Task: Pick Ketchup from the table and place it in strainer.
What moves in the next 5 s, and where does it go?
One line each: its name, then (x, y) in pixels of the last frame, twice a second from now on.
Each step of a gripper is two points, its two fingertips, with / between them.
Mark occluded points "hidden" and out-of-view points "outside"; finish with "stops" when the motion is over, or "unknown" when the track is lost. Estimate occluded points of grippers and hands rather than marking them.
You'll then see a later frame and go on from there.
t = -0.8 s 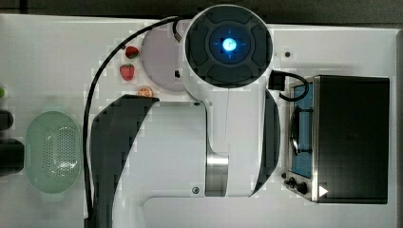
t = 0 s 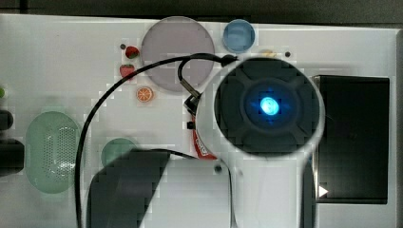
red ketchup bottle: (201, 132) (201, 132) (201, 132) hidden hidden (203, 130) (203, 113) (158, 103) (71, 134) hidden hidden
gripper: (235, 147)/(201, 115) (225, 142)/(194, 129) (223, 137)/(193, 136) (222, 122)/(194, 125) (213, 145)/(190, 147) (211, 138)/(193, 140) (218, 130)/(196, 133) (174, 113)/(145, 114) (77, 147)/(51, 148) (43, 169)/(12, 167) (72, 169)/(43, 161)

